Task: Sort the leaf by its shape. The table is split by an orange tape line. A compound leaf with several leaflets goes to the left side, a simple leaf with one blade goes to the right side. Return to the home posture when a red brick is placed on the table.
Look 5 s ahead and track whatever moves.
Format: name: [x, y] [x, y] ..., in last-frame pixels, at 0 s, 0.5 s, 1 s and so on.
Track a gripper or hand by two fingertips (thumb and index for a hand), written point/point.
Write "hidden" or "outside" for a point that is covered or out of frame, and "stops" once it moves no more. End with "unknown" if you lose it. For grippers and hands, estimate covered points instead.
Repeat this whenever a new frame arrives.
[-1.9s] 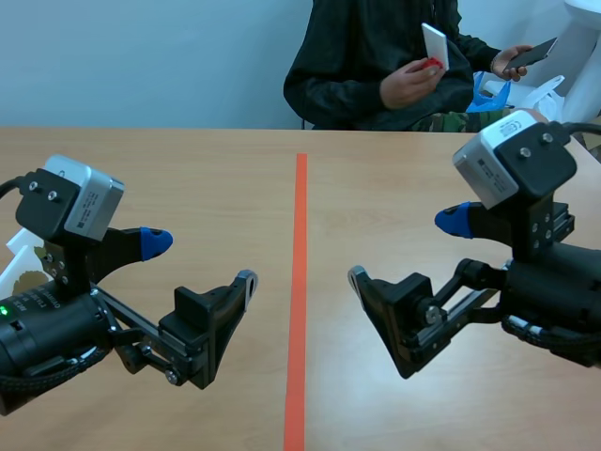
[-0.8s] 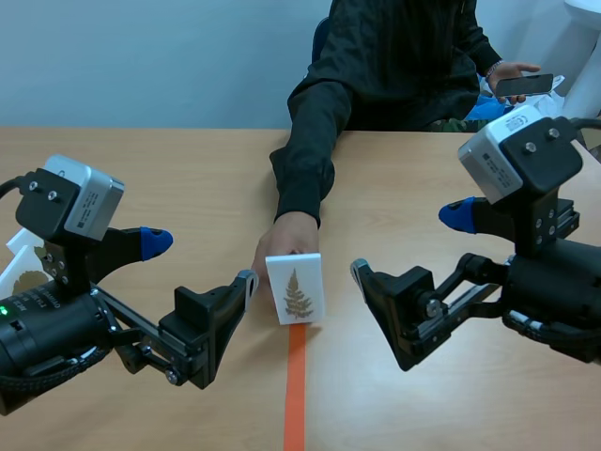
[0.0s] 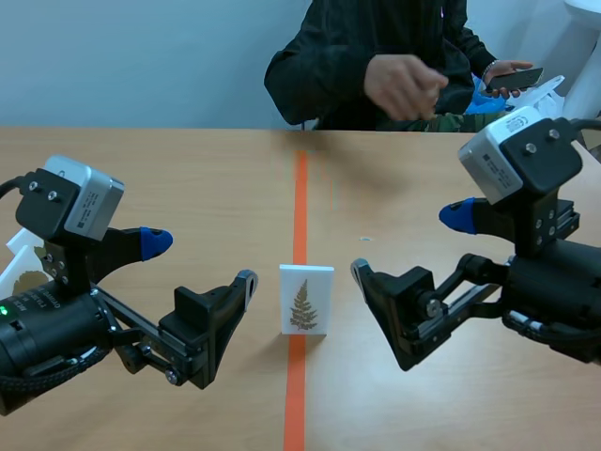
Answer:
small white card with fern leaf: [305, 300] [305, 300] [305, 300] [305, 300] [305, 300] [306, 300] [301, 307] [334, 272] [433, 274] [535, 282] [562, 288]
black smartphone: [516, 80] [480, 59] [473, 54] hidden hidden hidden hidden hidden hidden hidden hidden
hand on the left: [445, 82]/[433, 101] [480, 63]/[481, 74] [482, 63]/[479, 72] [488, 46]/[480, 56] [484, 23]/[481, 36] [479, 10]/[477, 23] [475, 41]/[476, 50] [468, 65]/[470, 74] [458, 80]/[459, 88] [455, 90]/[457, 98] [457, 92]/[461, 101]
hand on the right: [533, 64]/[517, 93] [486, 52]/[484, 73] [479, 45]/[478, 65] outside outside outside outside outside outside outside outside
robot's right gripper: [360, 271]/[440, 222] [366, 295]/[427, 251] [305, 317]/[359, 269] [276, 340]/[325, 282] [267, 346]/[316, 290] [279, 332]/[306, 301] [289, 322]/[299, 310] [316, 286]/[319, 283] [414, 268]/[417, 265] [513, 288]/[517, 287] [544, 292]/[549, 291]

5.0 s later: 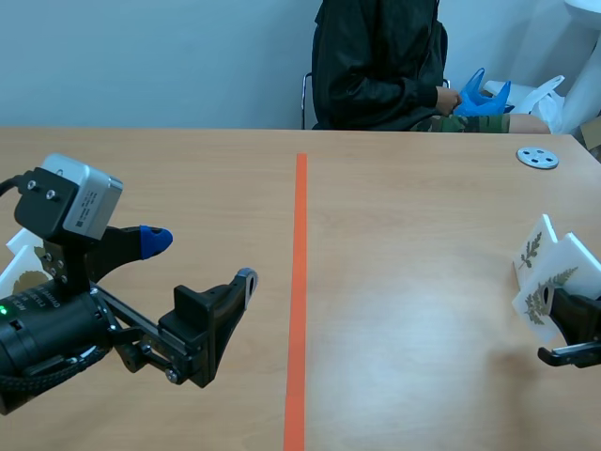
large white card with branching leaf: hidden hidden hidden [494, 95] [493, 62] [481, 40] [463, 31] [445, 15] [418, 6] [338, 50] [311, 203]
hand on the left: [457, 92]/[461, 101] [457, 92]/[461, 101] [457, 91]/[461, 101] [457, 92]/[461, 100] [462, 80]/[467, 90] [459, 59]/[469, 69] [443, 44]/[461, 50] [424, 34]/[450, 35] [401, 25]/[423, 28] [317, 76]/[330, 94] [316, 204]/[299, 216]
hand on the right: outside outside [477, 114]/[485, 116] [488, 92]/[495, 90] [504, 46]/[514, 46] [503, 29]/[517, 28] [491, 44]/[502, 47] [478, 63]/[483, 81] [472, 79]/[472, 105] [481, 90]/[477, 109] [489, 90]/[488, 107]
robot's right gripper: [544, 292]/[549, 291] [547, 287]/[552, 288] [542, 279]/[546, 280] [543, 283]/[551, 284] [525, 273]/[569, 278] [510, 212]/[590, 208] [445, 229]/[517, 202] [354, 283]/[407, 229] [352, 299]/[406, 241] [352, 298]/[430, 253] [365, 283]/[449, 248]

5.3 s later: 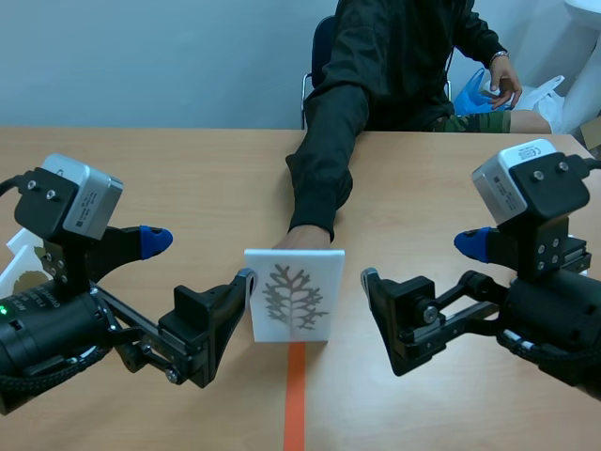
large white card with branching leaf: [294, 295] [299, 290] [300, 288] [300, 288] [300, 288] [298, 288] [295, 294] [302, 272] [358, 245] [459, 250] [509, 274]
red and green brick stack: hidden hidden hidden hidden hidden hidden hidden hidden [494, 103] [482, 89] [473, 82]
hand on the left: [315, 280]/[280, 289] [326, 269]/[280, 278] [391, 180]/[352, 190] [470, 73]/[467, 85] [464, 93]/[469, 100] [464, 93]/[470, 100] [465, 93]/[472, 100] [467, 94]/[474, 102] [467, 93]/[475, 101] stops
hand on the right: [494, 89]/[495, 105] [491, 84]/[493, 101] [483, 73]/[485, 92] [461, 71]/[468, 86] [443, 85]/[455, 91] [462, 78]/[470, 86] outside outside [482, 101]/[488, 104] [472, 89]/[484, 91] [466, 77]/[484, 82]
robot's right gripper: [368, 280]/[453, 247] [370, 283]/[454, 247] [360, 289]/[440, 249] [320, 305]/[383, 257] [273, 345]/[324, 286] [280, 327]/[305, 299] [289, 317]/[297, 308] [291, 305]/[294, 302] [338, 260]/[342, 257] [450, 270]/[454, 269] [492, 286]/[497, 285]

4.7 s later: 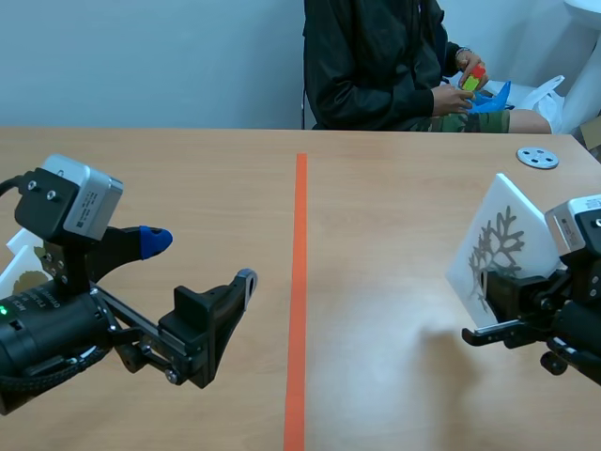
large white card with branching leaf: [503, 257] [513, 285] [524, 289] stops
red and green brick stack: [473, 79] [472, 84] [470, 85] [470, 87] [472, 83] [470, 81] [469, 80] [469, 80] [453, 74] [437, 69] [371, 166]
hand on the left: [466, 90]/[474, 96] [464, 91]/[472, 97] [466, 90]/[475, 97] [470, 92]/[480, 99] [463, 85]/[484, 96] [458, 84]/[484, 95] [457, 80]/[483, 94] [457, 71]/[482, 92] [442, 66]/[464, 87] [426, 60]/[446, 81] [375, 138]/[355, 174]
hand on the right: [465, 80]/[482, 83] [467, 75]/[485, 81] [461, 78]/[481, 77] [459, 80]/[481, 81] [462, 74]/[480, 76] [460, 73]/[480, 76] [459, 73]/[482, 79] [460, 71]/[484, 83] [465, 78]/[480, 91] [470, 85]/[476, 98] [467, 103]/[474, 112]
robot's right gripper: [482, 277]/[486, 276] [493, 302]/[497, 302] [507, 306]/[512, 306] [494, 303]/[529, 303] [486, 241]/[555, 235] [477, 221]/[570, 201] [402, 257]/[487, 232] [327, 279]/[403, 234] [359, 261]/[441, 226] [369, 262]/[453, 227] [373, 258]/[458, 220]

